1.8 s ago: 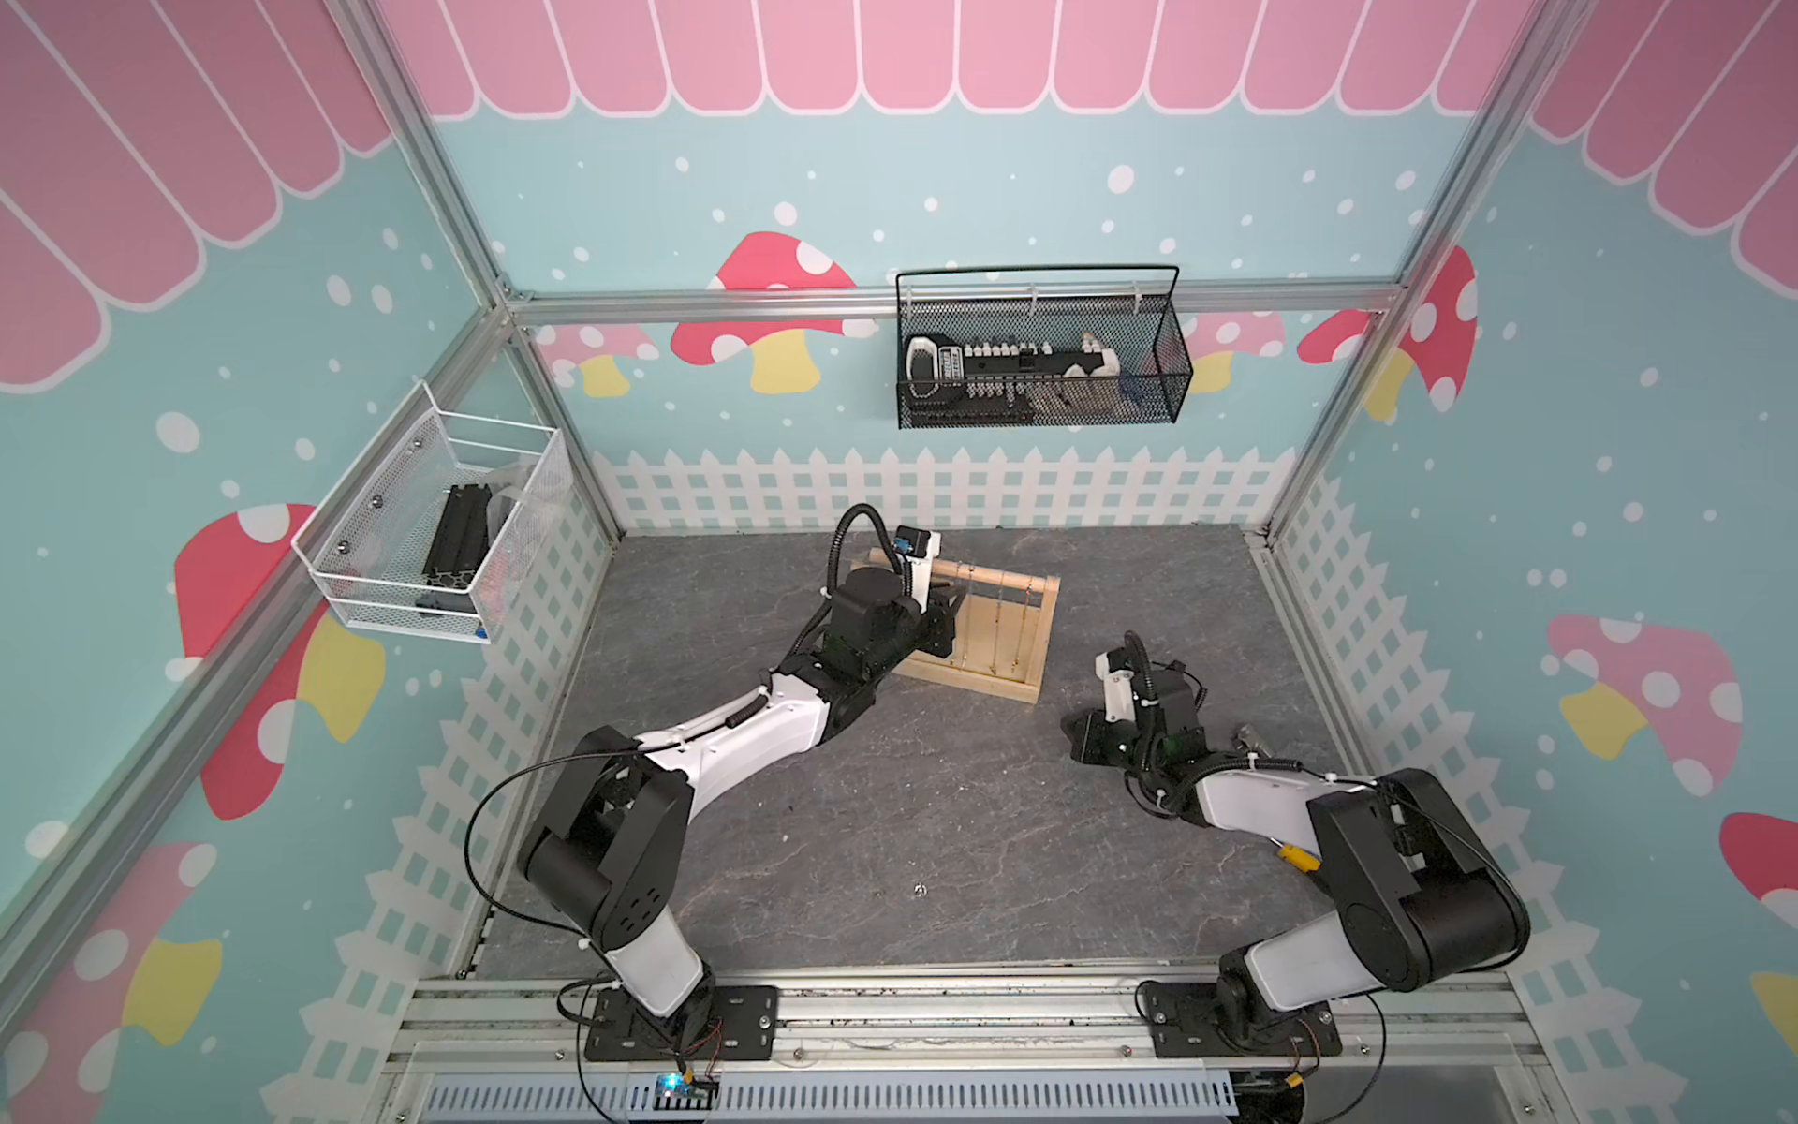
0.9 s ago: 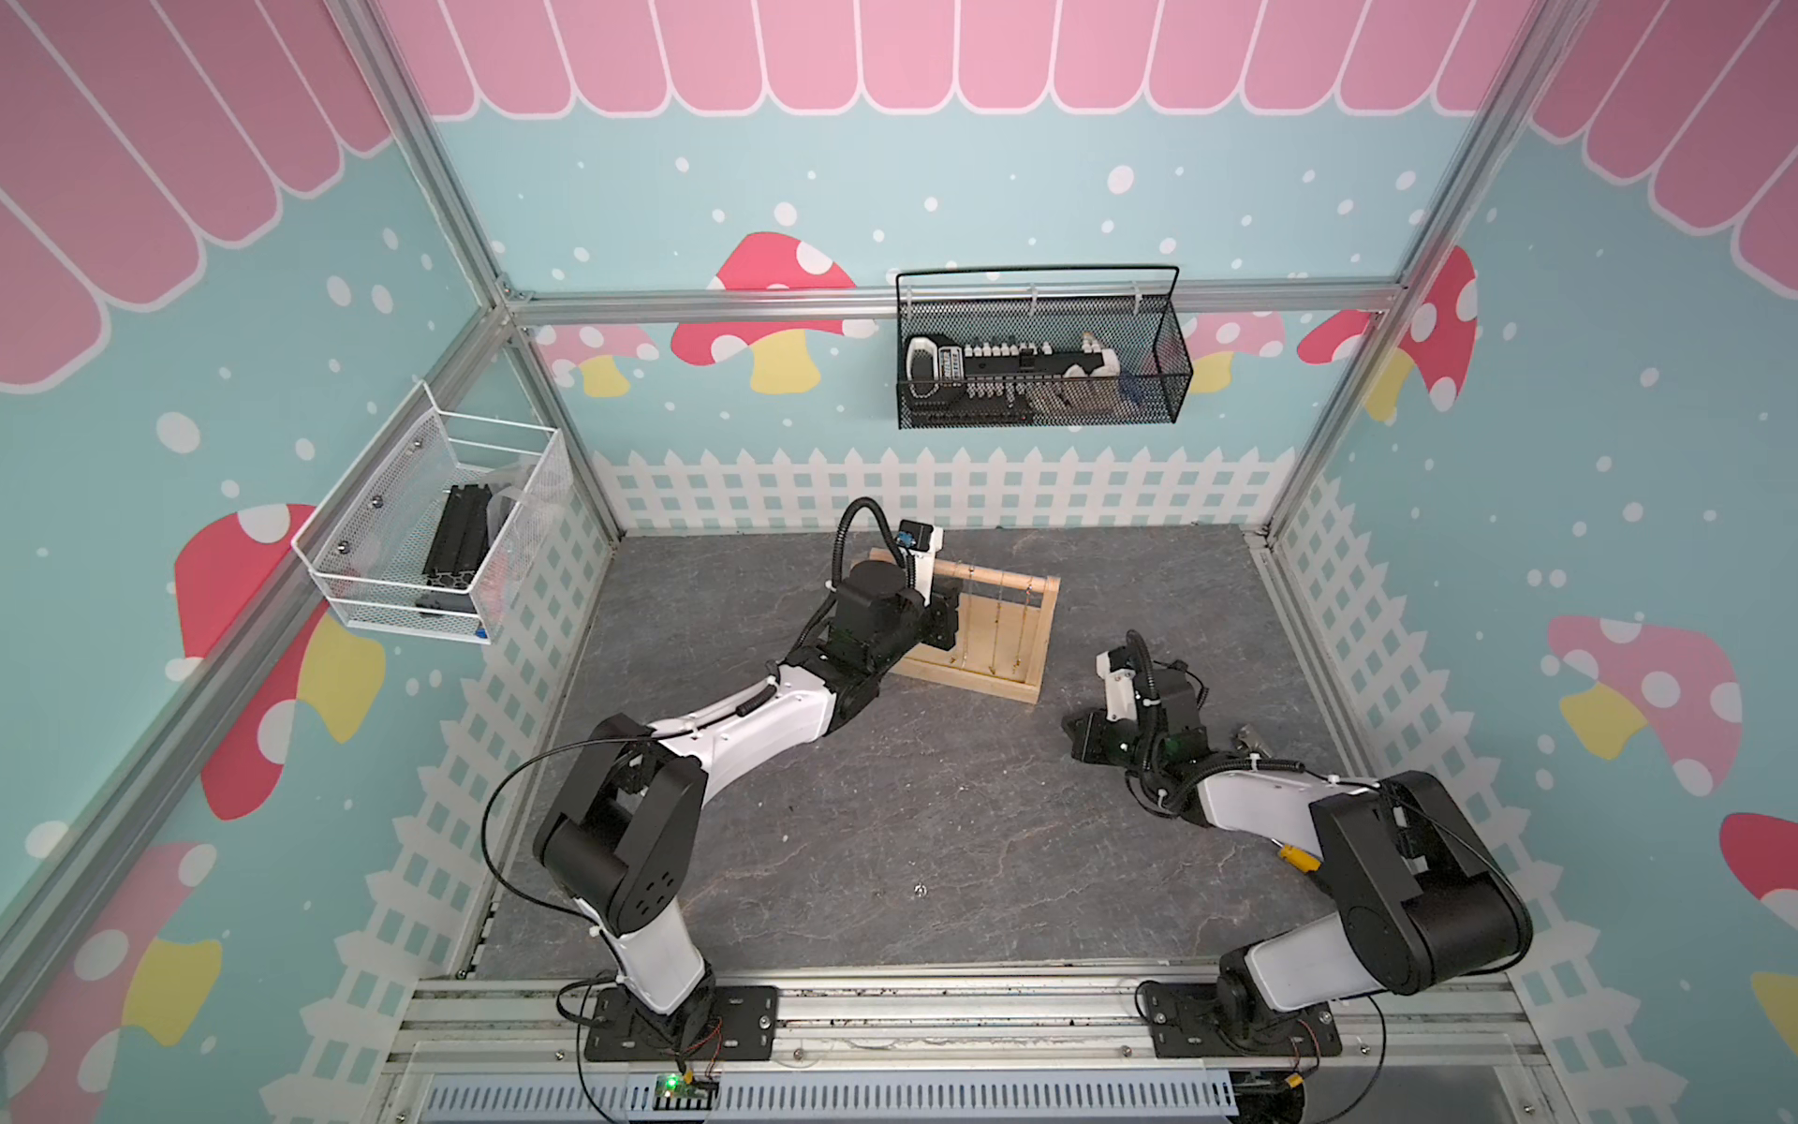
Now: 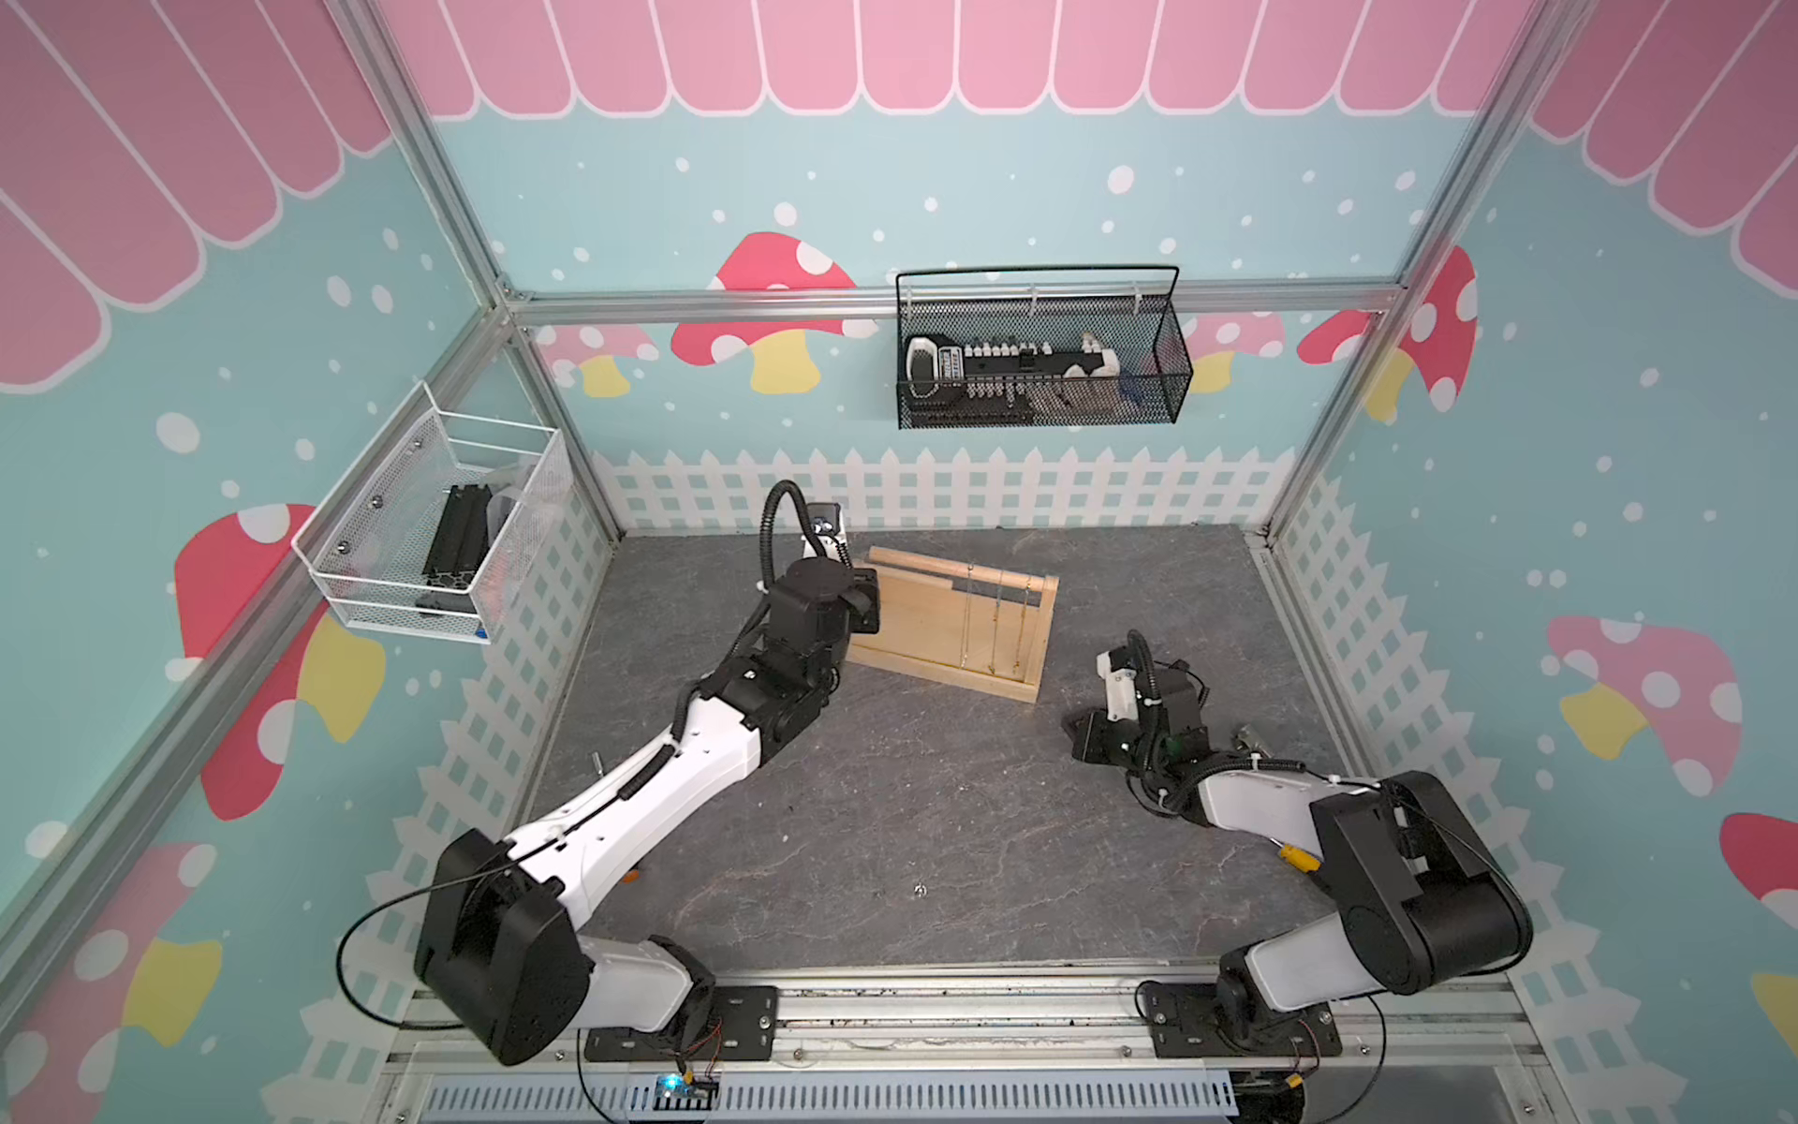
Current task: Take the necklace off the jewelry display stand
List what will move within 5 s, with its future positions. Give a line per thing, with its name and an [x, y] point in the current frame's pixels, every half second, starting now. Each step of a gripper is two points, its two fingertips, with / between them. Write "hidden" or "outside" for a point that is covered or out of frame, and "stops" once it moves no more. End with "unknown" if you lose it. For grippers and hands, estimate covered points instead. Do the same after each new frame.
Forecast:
thin chain necklace with pendant: [871, 618] [815, 711] [823, 790] [833, 835] [829, 855] [824, 862] [833, 858] [840, 844] [846, 835] [853, 820] [857, 814]
robot's left gripper: [846, 555]/[846, 555] [805, 633]/[806, 633] [829, 732]/[830, 732] [830, 815]/[831, 815] [816, 826]/[817, 826] [804, 840]/[805, 840] [832, 819]/[835, 819] [820, 792]/[823, 792] [834, 778]/[837, 778] [845, 762]/[847, 762] [846, 751]/[852, 750]

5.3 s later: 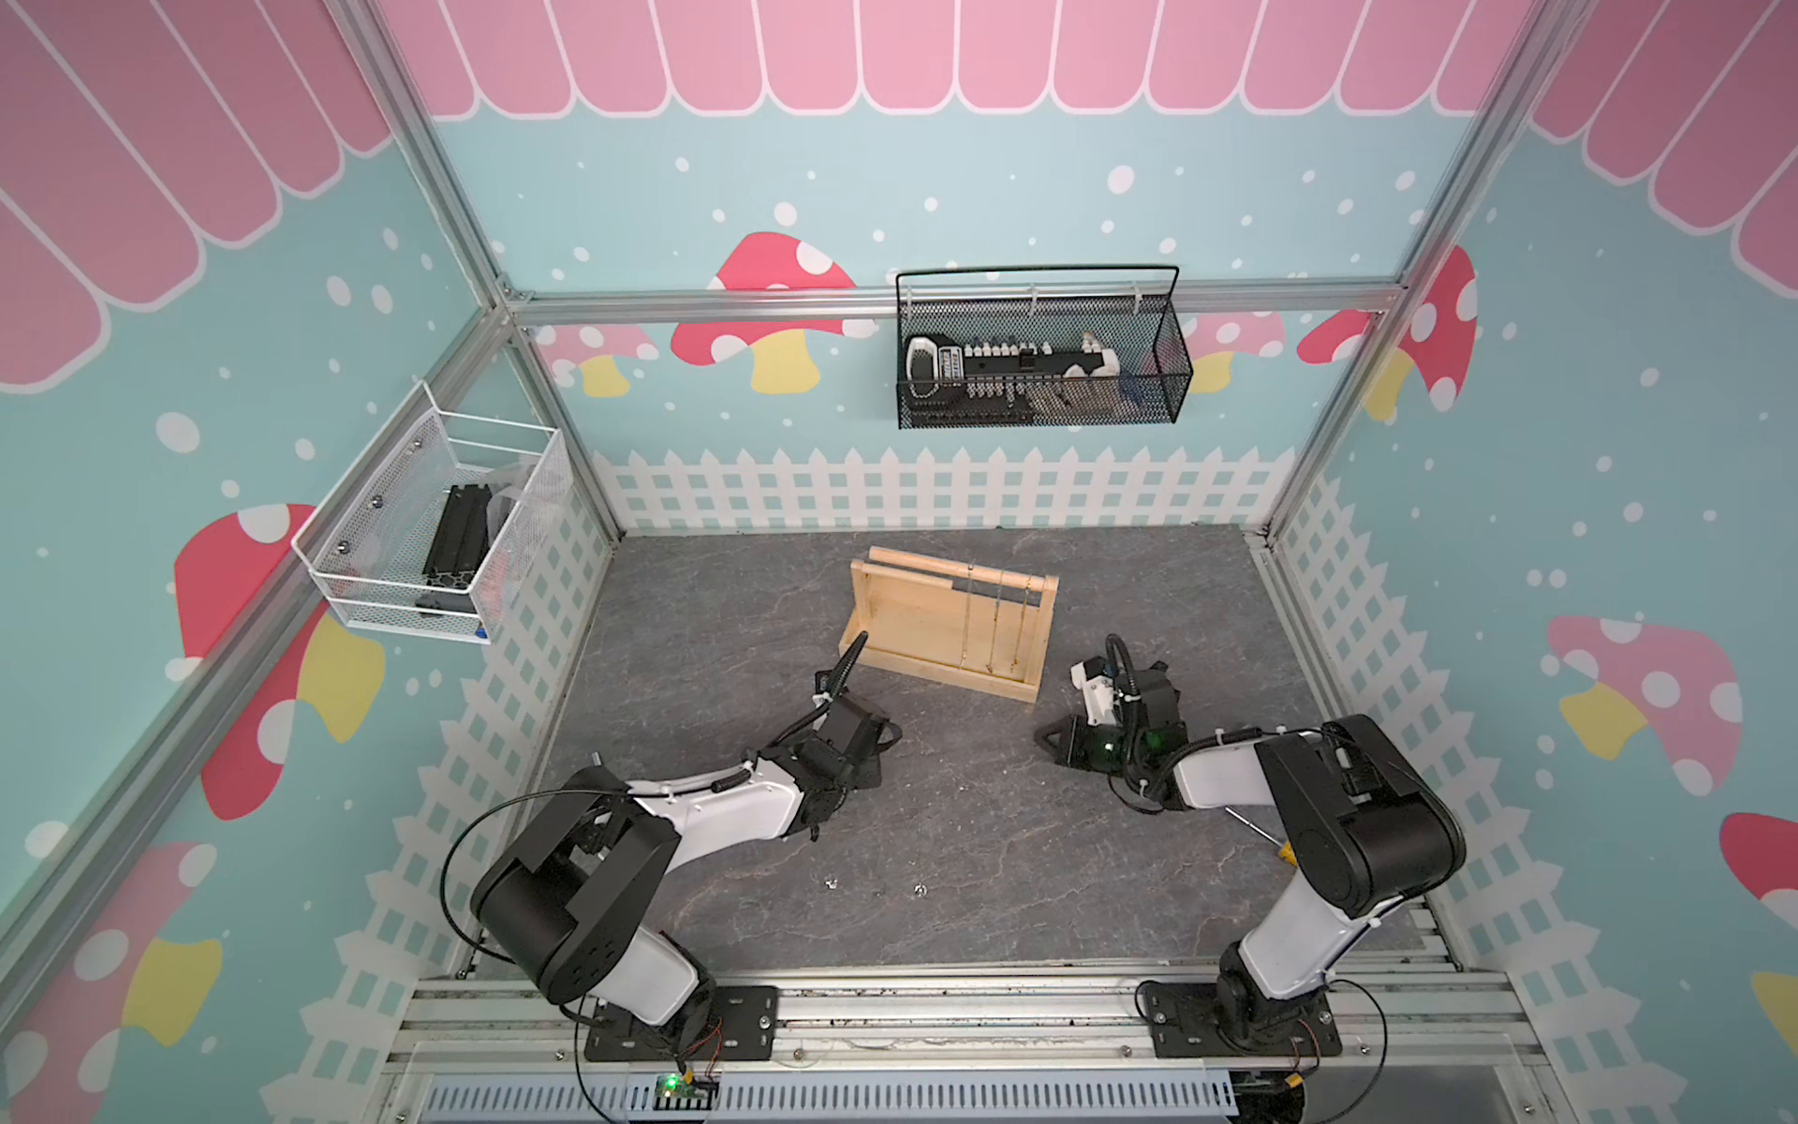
thin chain necklace with pendant: [964, 627] [964, 627] [964, 627] [964, 627] [964, 624] [949, 611] [890, 601] [870, 625] [930, 737] [966, 814] [986, 865]
robot's left gripper: [847, 749]/[854, 748] [922, 632]/[946, 633] [961, 582]/[984, 584] [962, 582]/[980, 584] [969, 591]/[974, 592] [949, 567]/[951, 568] [848, 529]/[849, 529] [830, 545]/[831, 545] [940, 688]/[941, 689] [997, 813]/[997, 814] [995, 840]/[995, 841]
robot's right gripper: [1036, 735]/[1038, 736] [1038, 729]/[1040, 729] [1042, 727]/[1045, 728] [1043, 727]/[1045, 728] [1043, 727]/[1045, 727] [1042, 727]/[1045, 727] [1042, 725]/[1044, 726] [1043, 725]/[1045, 725] [1065, 710]/[1067, 710] stops

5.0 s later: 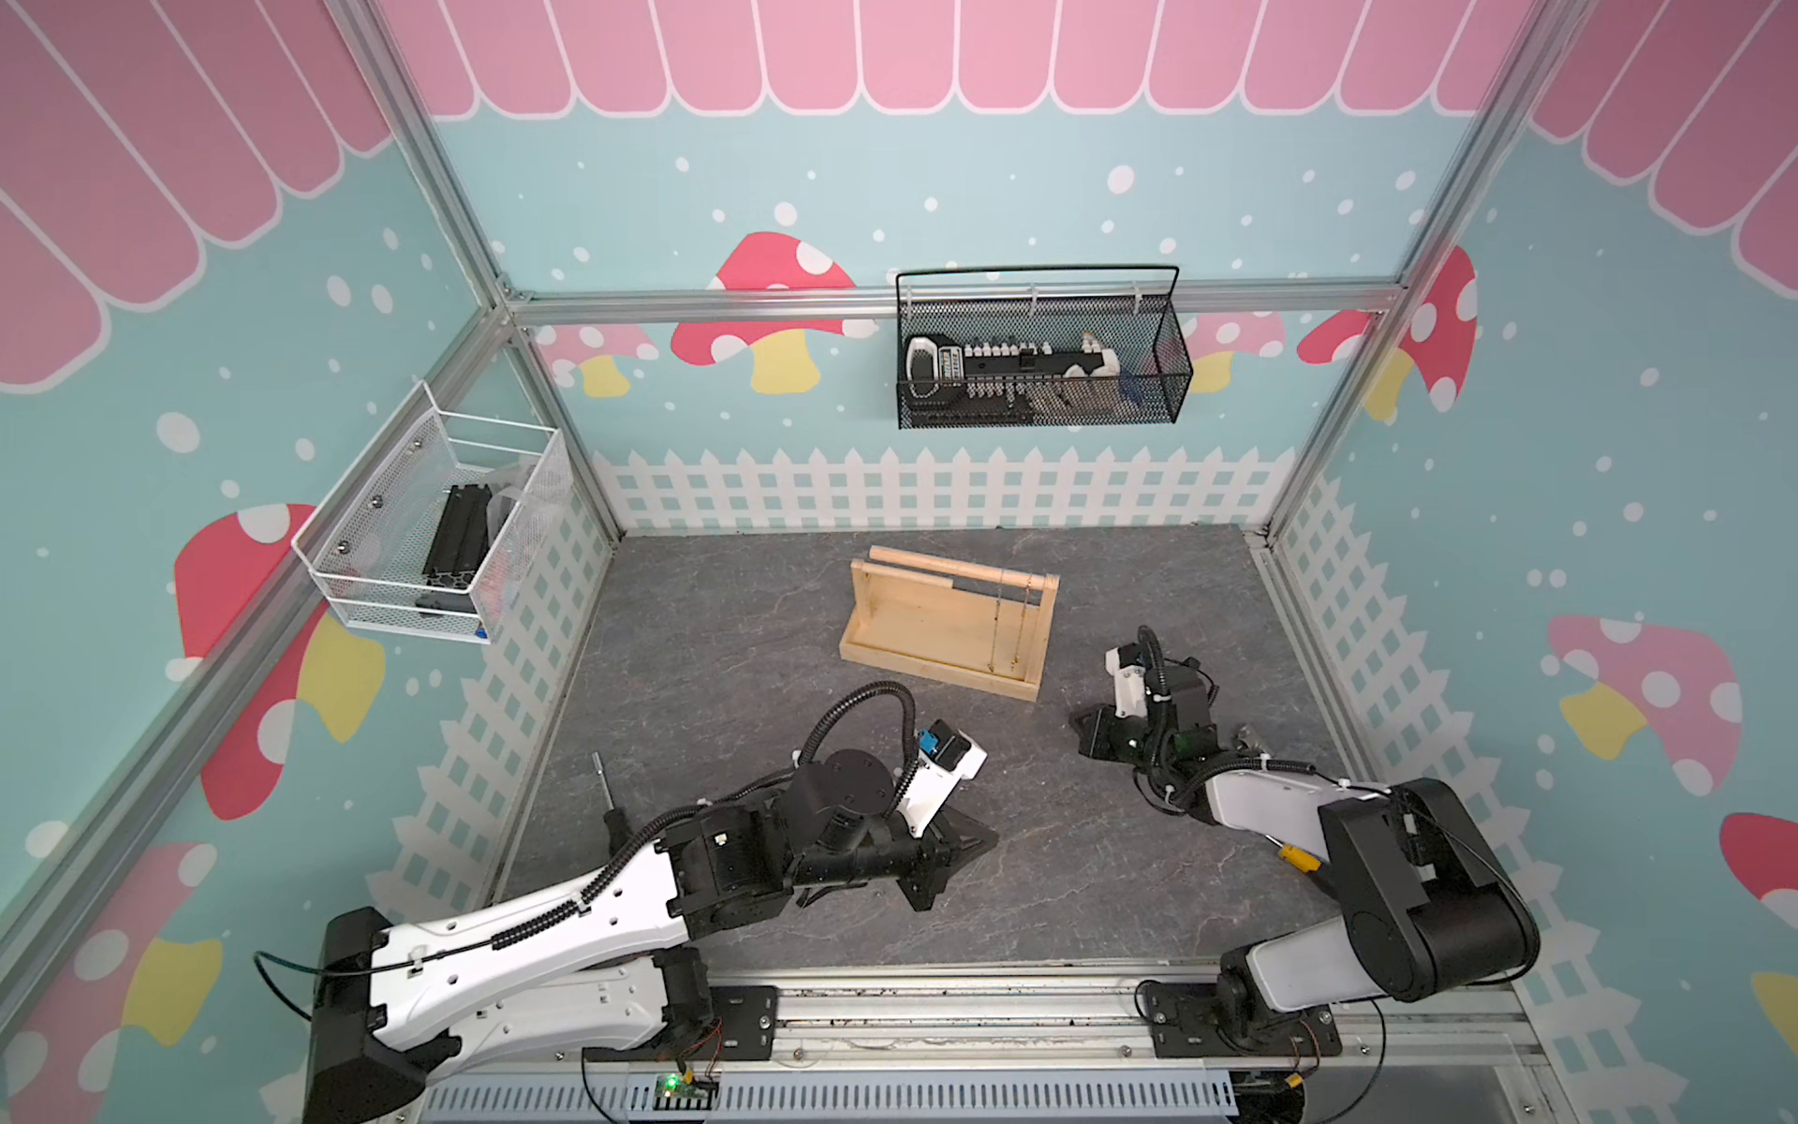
thin chain necklace with pendant: [986, 865] [972, 880] [967, 885] [964, 874] [968, 853] [971, 836] [974, 821] stops
robot's left gripper: [995, 840]/[995, 841] [969, 856]/[970, 856] [981, 858]/[981, 859] [975, 840]/[976, 841] [951, 797]/[952, 798] [956, 776]/[957, 776] [957, 755]/[958, 755] [956, 755]/[957, 755] [948, 746]/[963, 753] [987, 653]/[1003, 657] [1001, 599]/[1013, 603]

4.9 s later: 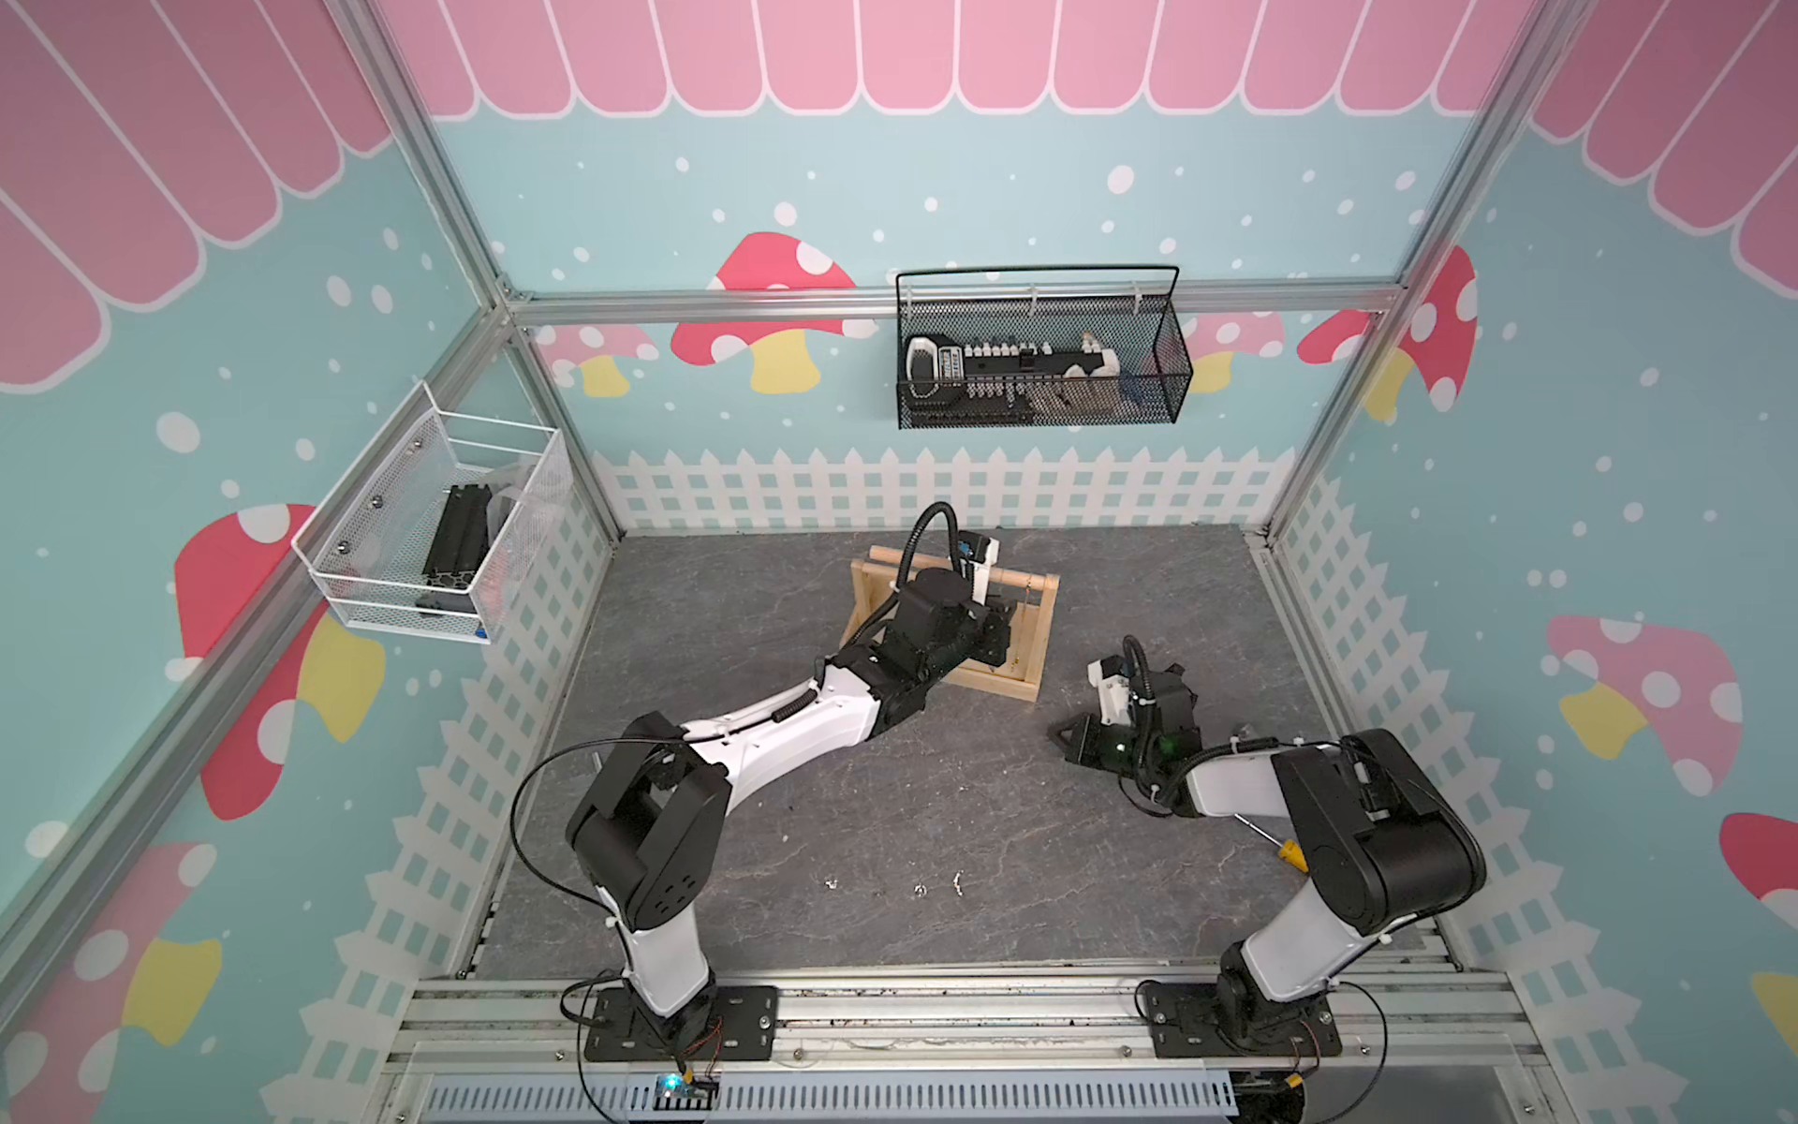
thin chain necklace with pendant: [994, 632] [994, 632] [994, 632] [972, 617] [920, 603] [878, 610] [932, 696] [1031, 802] [1074, 855] [1055, 860] [1036, 868]
robot's left gripper: [1001, 600]/[1015, 603] [992, 606]/[1003, 609] [997, 607]/[998, 607] [978, 592]/[979, 592] [900, 552]/[900, 552] [830, 546]/[832, 546] [938, 648]/[939, 648] [1069, 786]/[1070, 787] [1089, 831]/[1090, 832] [1061, 835]/[1062, 836] [1037, 841]/[1037, 842]
robot's right gripper: [1050, 731]/[1051, 731] [1050, 731]/[1051, 731] [1050, 730]/[1051, 731] [1049, 731]/[1050, 731] [1049, 731]/[1050, 731] [1050, 724]/[1052, 724] [1063, 718]/[1065, 718] [1086, 714]/[1088, 715] stops

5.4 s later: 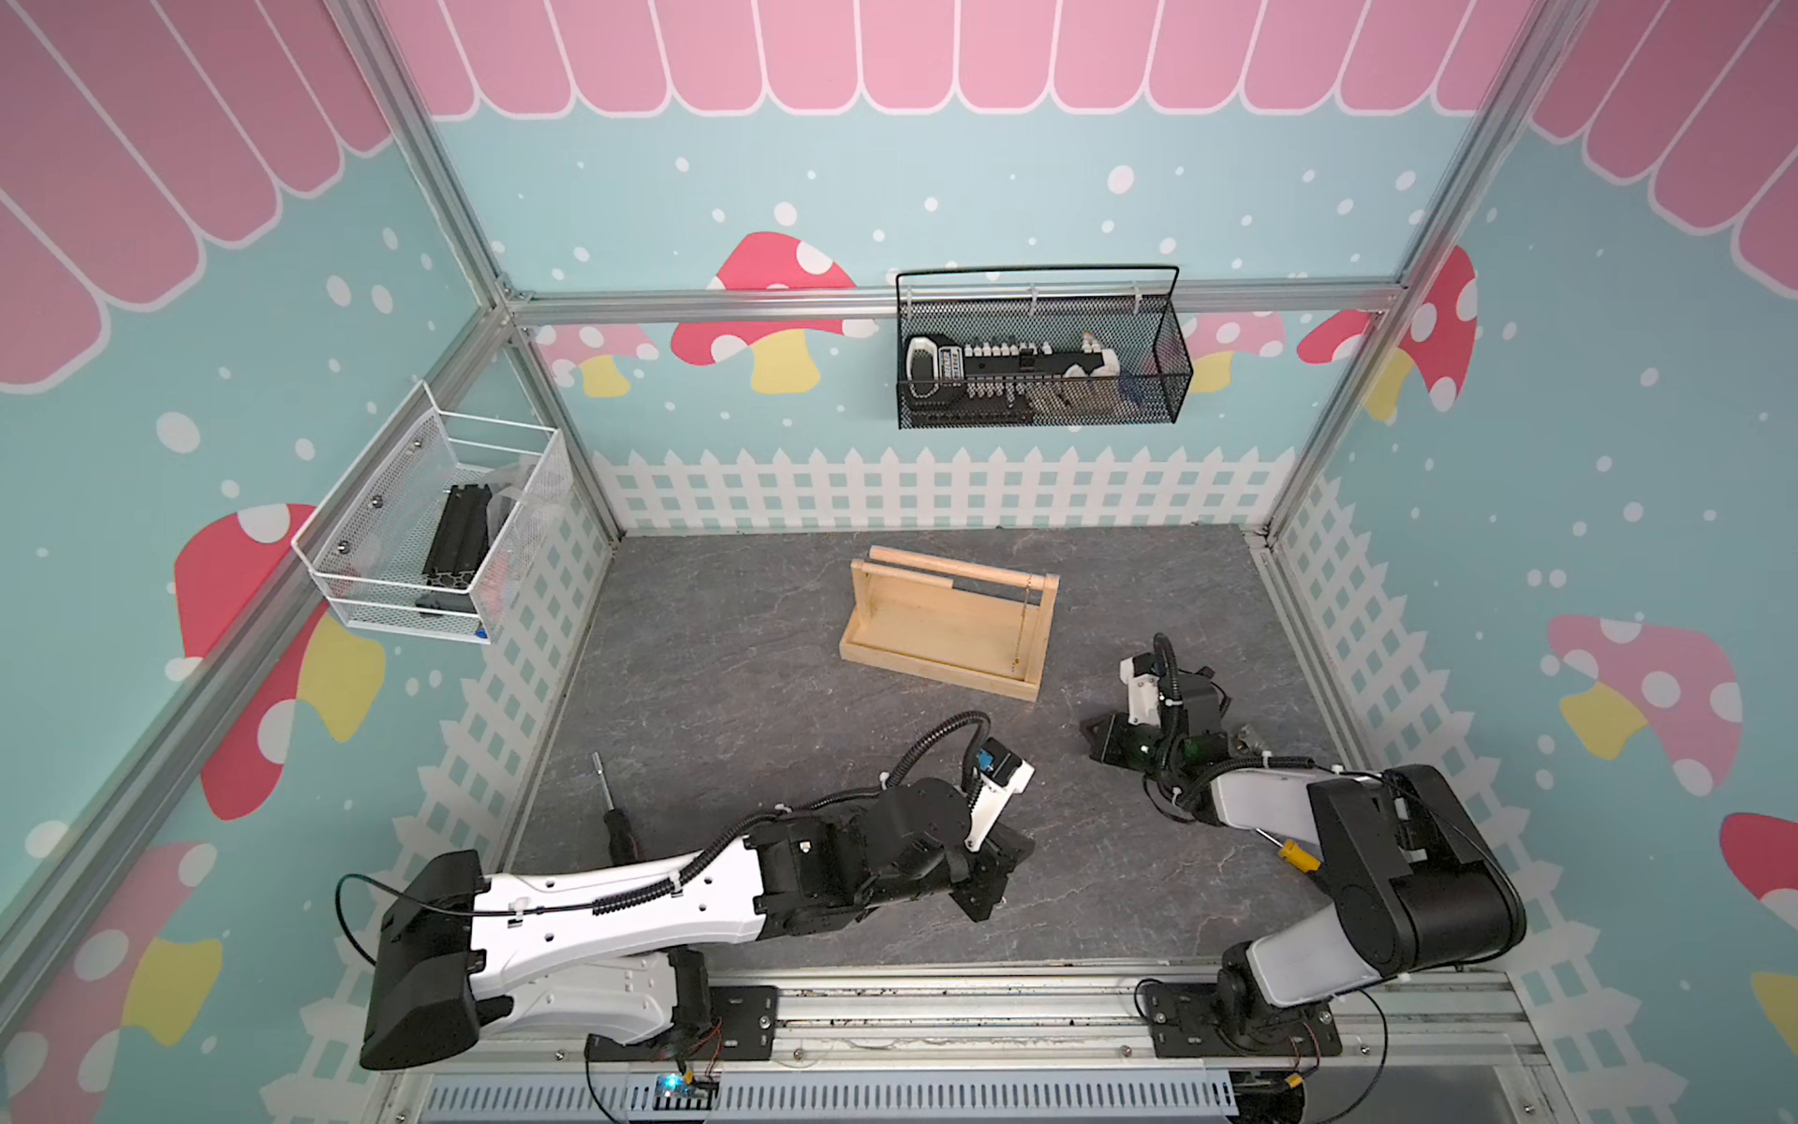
thin chain necklace with pendant: [1023, 874] [1012, 862] [1008, 847] [1011, 835] [1015, 825] stops
robot's left gripper: [1030, 848]/[1031, 849] [1014, 826]/[1015, 827] [988, 791]/[989, 791] [997, 776]/[998, 776] [996, 761]/[997, 761] [1002, 756]/[1003, 757] [998, 751]/[999, 751] [988, 744]/[997, 749] [1003, 676]/[1017, 681] [1001, 625]/[1014, 629] [1017, 618]/[1030, 623]

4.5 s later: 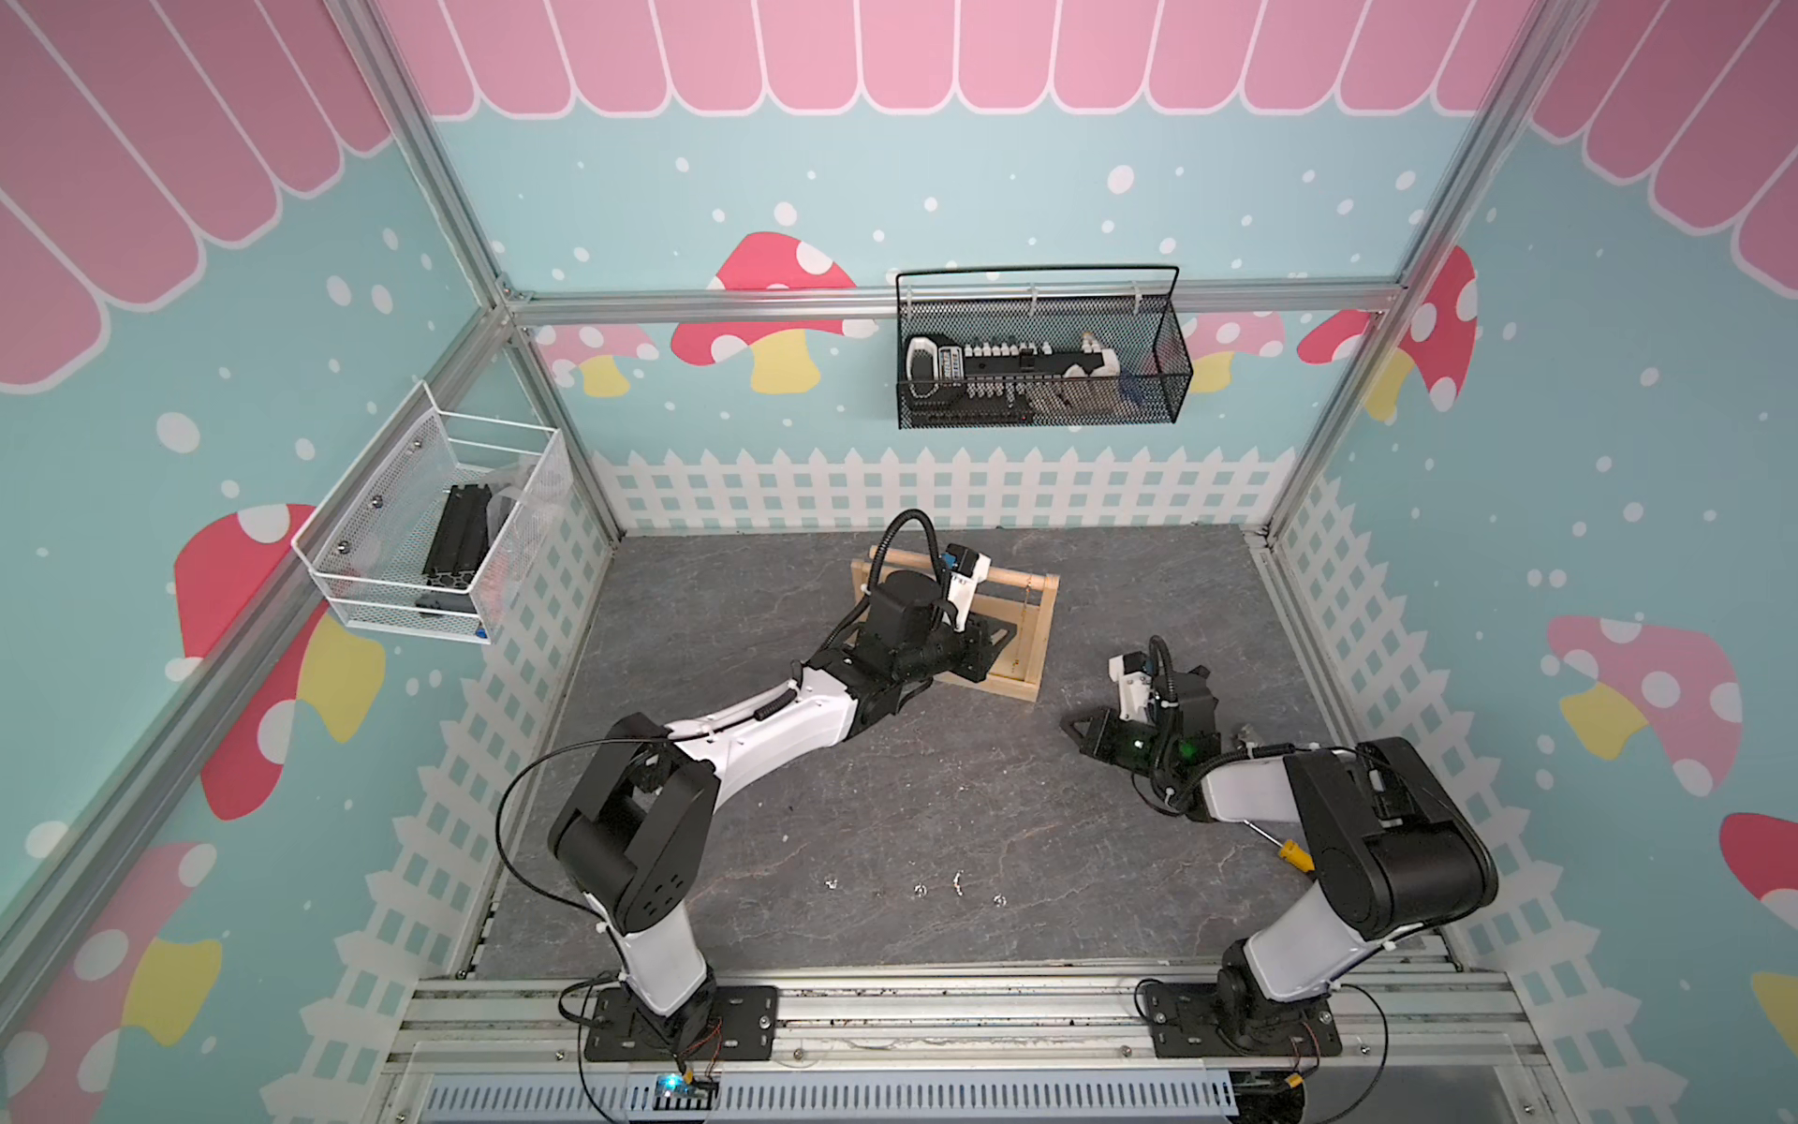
thin gold chain necklace: [1020, 632] [1020, 632] [1020, 632] [1020, 632] [992, 620] [929, 610] [870, 609] [928, 683] [1043, 780] [1085, 849] [1089, 869]
robot's left gripper: [1001, 625]/[1014, 629] [1017, 618]/[1030, 623] [1021, 610]/[1033, 615] [1027, 608]/[1028, 609] [994, 589]/[995, 589] [890, 558]/[891, 558] [826, 561]/[827, 561] [939, 633]/[941, 633] [1047, 748]/[1048, 749] [1090, 815]/[1091, 816] [1096, 829]/[1097, 830]
robot's right gripper: [1063, 721]/[1064, 722] [1062, 721]/[1063, 722] [1062, 721]/[1063, 722] [1061, 721]/[1063, 722] [1061, 721]/[1062, 722] [1061, 721]/[1062, 722] [1061, 721]/[1062, 722] [1066, 716]/[1068, 716] [1094, 708]/[1097, 709] [1110, 709]/[1116, 711] [1111, 710]/[1120, 713]

